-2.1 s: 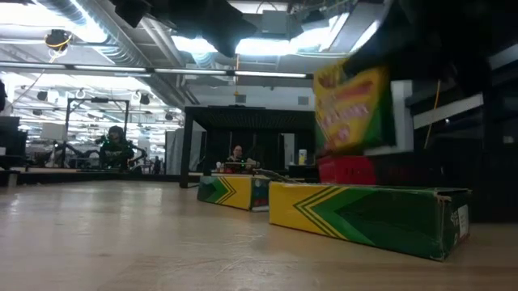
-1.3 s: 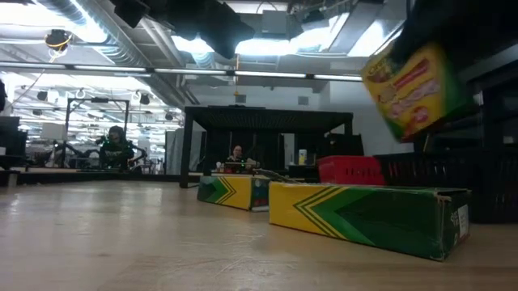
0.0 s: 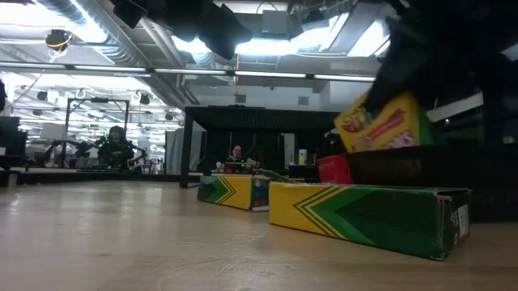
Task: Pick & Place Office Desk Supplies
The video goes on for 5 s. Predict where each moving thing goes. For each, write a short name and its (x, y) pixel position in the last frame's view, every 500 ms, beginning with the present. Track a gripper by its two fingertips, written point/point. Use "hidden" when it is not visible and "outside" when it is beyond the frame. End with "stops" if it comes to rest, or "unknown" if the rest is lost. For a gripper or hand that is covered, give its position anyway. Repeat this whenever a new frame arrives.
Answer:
yellow and green Crayola crayon box: (387, 136) (324, 127) (293, 114) (308, 110) (310, 113) (301, 124) (292, 139) (294, 142) (303, 144) (313, 146) (316, 147)
yellow and green Crayola crayon box: (370, 218) (351, 222) (344, 224) stops
open yellow and green crayon box: (236, 192) (218, 191) (204, 190) (202, 190) stops
black plastic basket: (441, 183) (380, 178) (351, 178) (350, 179) (350, 179) (347, 179) (344, 179) (345, 179) (349, 179) (352, 179) (354, 179)
left gripper: (227, 59)/(231, 57) (226, 62)/(229, 60) (225, 64)/(228, 62) (225, 64)/(228, 62) (225, 64)/(228, 62) (223, 65)/(227, 64) (221, 67)/(224, 66) (222, 66)/(225, 65) (225, 62)/(228, 61) (228, 58)/(231, 57) (242, 60)/(245, 57)
right gripper: (365, 109)/(388, 107) (305, 100)/(330, 100) (277, 84)/(299, 85) (290, 79)/(313, 81) (293, 82)/(316, 83) (284, 94)/(307, 96) (273, 109)/(298, 111) (273, 97)/(297, 100) (276, 61)/(296, 67) (278, 26)/(295, 35) (300, 31)/(316, 45)

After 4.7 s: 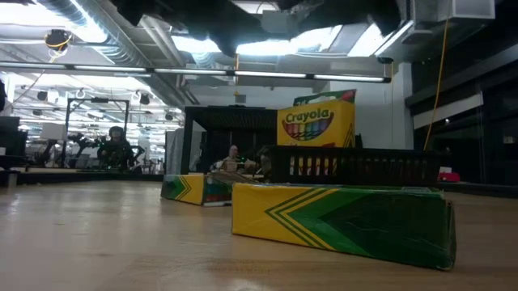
yellow and green Crayola crayon box: (316, 147) (316, 147) (316, 147) (310, 149) (303, 150) (303, 150) (303, 150) (304, 150) (300, 148) (306, 144) (335, 144)
black plastic basket: (354, 179) (354, 179) (354, 179) (349, 179) (342, 179) (342, 179) (342, 179) (342, 179) (339, 178) (334, 178) (334, 178)
left gripper: (229, 57)/(232, 55) (251, 63)/(254, 59) (255, 77)/(261, 70) (222, 111)/(231, 102) (215, 130)/(223, 123) (224, 131)/(231, 124) (229, 135)/(236, 129) stops
right gripper: (279, 11)/(295, 23) (313, 44)/(331, 60) (338, 77)/(358, 95) (326, 101)/(350, 116) (324, 111)/(350, 124) (342, 106)/(365, 119) (331, 124)/(357, 135) (311, 130)/(338, 135) (304, 129)/(326, 131) (311, 120)/(330, 123) (336, 122)/(356, 122)

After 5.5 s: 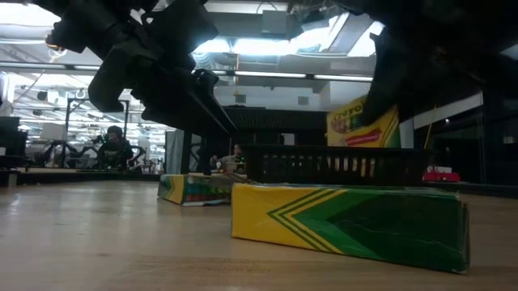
yellow and green Crayola crayon box: (364, 144) (372, 147) (380, 150) stops
black plastic basket: (335, 178) (346, 179) (356, 179) stops
left gripper: (231, 137)/(237, 131) (231, 137)/(238, 131) (231, 137)/(238, 132) (240, 124)/(248, 118) (264, 99)/(270, 91) (292, 130)/(298, 123) (313, 143)/(319, 137) (328, 144)/(334, 139) (327, 145)/(332, 140) (326, 145)/(332, 139) (331, 141)/(337, 135)
right gripper: (362, 123)/(381, 121) (361, 123)/(401, 124) (361, 123)/(421, 128) (344, 52)/(380, 69) outside (502, 198)/(516, 186) (490, 204)/(501, 193) (476, 211)/(483, 199) (464, 211)/(462, 193) (440, 201)/(437, 183) (428, 194)/(425, 178)

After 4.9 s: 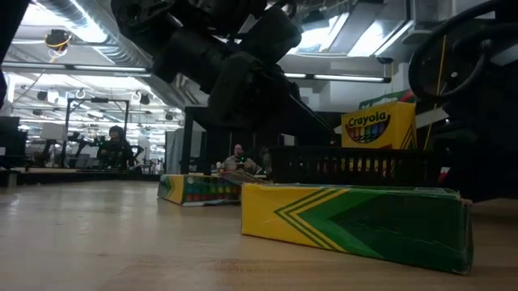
left gripper: (331, 141)/(337, 135) (331, 140)/(337, 133) (329, 141)/(335, 134) (330, 145)/(336, 139) (331, 149)/(337, 143) (335, 151)/(341, 145) (344, 156)/(349, 151) (345, 166)/(350, 161) (347, 144)/(352, 139) (334, 98)/(340, 91) (224, 74)/(242, 58)
right gripper: (428, 195)/(425, 178) (425, 190)/(423, 178) (423, 188)/(422, 178) (423, 188)/(421, 178) (423, 188)/(421, 178) (422, 188)/(420, 178) (420, 187)/(418, 177) (418, 186)/(417, 176) stops

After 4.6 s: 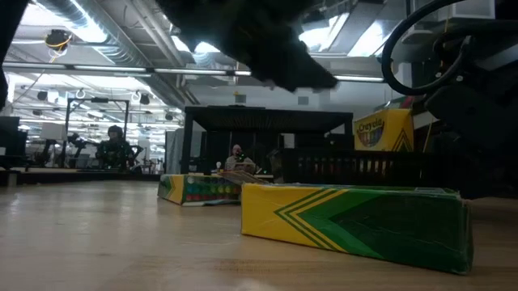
yellow and green Crayola crayon box: (384, 154) (383, 154) (379, 154) (376, 154) stops
yellow and green Crayola crayon box: (358, 226) (358, 226) (358, 226) (358, 226) (358, 226) (364, 226) (367, 226) (367, 226) (367, 226) (370, 226) (373, 226)
black plastic basket: (364, 180) (357, 180) (349, 180) (342, 180) (334, 180) stops
left gripper: (332, 88)/(338, 82) (197, 70)/(219, 52) (176, 85)/(204, 64) (155, 101)/(190, 77) (134, 116)/(176, 89) (211, 165)/(251, 111) (220, 170)/(249, 120) (136, 206)/(185, 171) (195, 215)/(226, 173) (234, 195)/(259, 158) (264, 179)/(280, 151)
right gripper: (415, 186)/(414, 176) (416, 185)/(414, 174) outside outside outside (465, 162)/(474, 152) (463, 158)/(471, 148) (460, 154)/(468, 145) (458, 154)/(466, 144) (452, 151)/(460, 142) (448, 150)/(456, 140)

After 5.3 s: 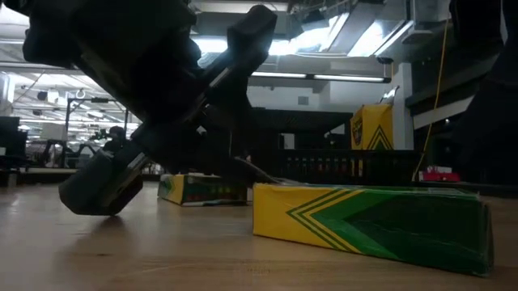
yellow and green Crayola crayon box: (372, 154) (372, 154) (372, 154) (372, 154) (372, 154) (372, 154) (372, 154) (374, 154) (379, 154) (384, 154) (386, 154)
yellow and green Crayola crayon box: (373, 226) (372, 223) (269, 121) (259, 95) (279, 95) (287, 112) (304, 141) (325, 124) (336, 132) (348, 139) (354, 145)
black plastic basket: (334, 180) (334, 180) (334, 180) (334, 180) (334, 180) (334, 180) (334, 180) (335, 180) (341, 181) (346, 181) (348, 181)
left gripper: (261, 176)/(264, 167) (261, 166)/(269, 163) (253, 60)/(264, 56) (258, 40)/(270, 36) (268, 48)/(278, 44) (277, 68)/(287, 64) (294, 101)/(304, 97) (311, 82)/(322, 79) (327, 90)/(337, 86) (343, 97)/(352, 93) (349, 103)/(359, 98)

